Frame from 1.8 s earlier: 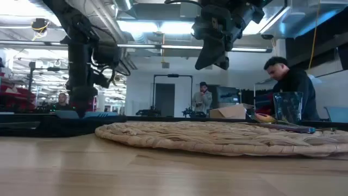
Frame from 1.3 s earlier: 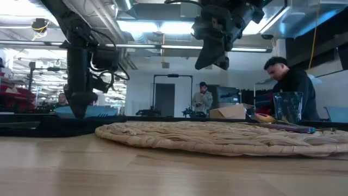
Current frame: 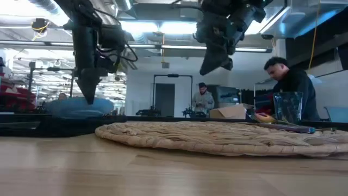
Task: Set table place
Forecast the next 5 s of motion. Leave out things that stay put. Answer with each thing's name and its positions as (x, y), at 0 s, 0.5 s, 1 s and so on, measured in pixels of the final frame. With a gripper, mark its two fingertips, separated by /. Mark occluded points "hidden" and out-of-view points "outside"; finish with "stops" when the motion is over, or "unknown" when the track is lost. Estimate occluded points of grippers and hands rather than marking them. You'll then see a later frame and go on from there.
blue plate: (79, 108) (100, 94) (120, 80) (133, 88) (152, 90) (152, 89) (173, 84) (184, 89) (183, 94) (181, 99) (186, 98)
left gripper: (90, 105)/(90, 101) (107, 87)/(106, 84) (123, 69)/(122, 66) (136, 78)/(135, 75) (159, 78)/(158, 75) (164, 73)/(163, 70) (188, 60)/(186, 57) (204, 67)/(202, 64) (203, 78)/(201, 74) (203, 86)/(201, 82) (215, 84)/(213, 80)
right gripper: (200, 73)/(203, 75) (217, 69)/(219, 70) (233, 64)/(235, 65) (238, 82)/(240, 83) (244, 75)/(247, 76) (247, 72)/(250, 74) (251, 71)/(254, 73) stops

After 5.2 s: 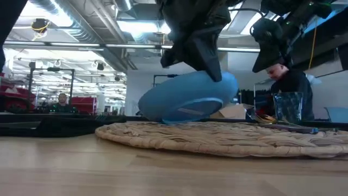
blue plate: (188, 97) (194, 95) (194, 95) (198, 107) (201, 115) (209, 111) (208, 114) stops
left gripper: (219, 82)/(216, 78) (225, 77)/(223, 75) (225, 77)/(222, 74) (228, 74)/(221, 77) (230, 73)/(221, 79) (225, 122)/(219, 120) (239, 112)/(234, 112) (235, 80)/(229, 83) (232, 50)/(226, 54) (229, 32)/(223, 37) (227, 31)/(222, 36)
right gripper: (252, 71)/(255, 73) (252, 71)/(255, 73) (254, 72)/(257, 74) (254, 72)/(257, 74) (254, 72)/(257, 74) (255, 72)/(258, 74) (256, 72)/(258, 75) (261, 67)/(264, 70) (276, 73)/(279, 74) (286, 84)/(291, 85) (284, 95)/(289, 95)

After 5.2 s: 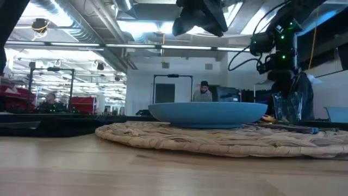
clear drinking glass: (288, 108) (288, 108) (283, 107) (274, 106) (266, 104) (264, 104) (262, 104) (260, 103) (257, 103) stops
left gripper: (226, 31)/(221, 36) (210, 21)/(206, 27) (209, 14)/(205, 18) (207, 13)/(204, 17) (205, 11)/(202, 16) (204, 11)/(201, 15) (204, 11)/(200, 15) (203, 10)/(200, 15) (203, 10)/(200, 15) (203, 10)/(200, 15) outside
right gripper: (283, 100)/(288, 99) (280, 105)/(284, 103) (277, 105)/(280, 104) (268, 104)/(271, 103) (260, 103)/(263, 102) (256, 101)/(261, 100) (253, 100)/(258, 98) (247, 94)/(253, 93) (238, 81)/(243, 83) (232, 65)/(236, 68) (231, 44)/(235, 46)

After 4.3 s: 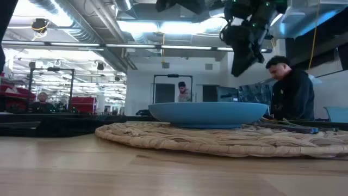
left gripper: (203, 10)/(200, 15) outside outside outside outside (125, 7)/(122, 9) (115, 24)/(113, 27) (105, 48)/(104, 50) (104, 59)/(102, 61) (104, 62)/(102, 64) (105, 50)/(104, 52)
right gripper: (232, 74)/(237, 77) (232, 52)/(235, 55) (231, 31)/(234, 33) (237, 23)/(240, 25) (249, 23)/(251, 25) (260, 23)/(262, 26) (262, 32)/(263, 35) (258, 44)/(260, 46) (261, 49)/(263, 52) (268, 51)/(270, 54) (269, 51)/(271, 54)

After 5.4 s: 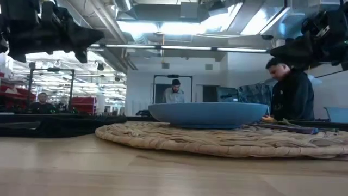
left gripper: (104, 34)/(103, 36) (95, 25)/(93, 27) (95, 28)/(93, 30) (91, 27)/(89, 29) (94, 37)/(92, 39) (96, 49)/(94, 51) (96, 53)/(95, 55) (96, 46)/(94, 48) (95, 39)/(93, 41) stops
right gripper: (269, 51)/(270, 54) (268, 58)/(269, 60) (267, 59)/(269, 62) (267, 59)/(269, 62) (266, 62)/(268, 65) (265, 72)/(267, 75) (265, 80)/(267, 83) (265, 75)/(267, 77) (267, 59)/(269, 61) (268, 52)/(270, 54) (268, 52)/(270, 54)

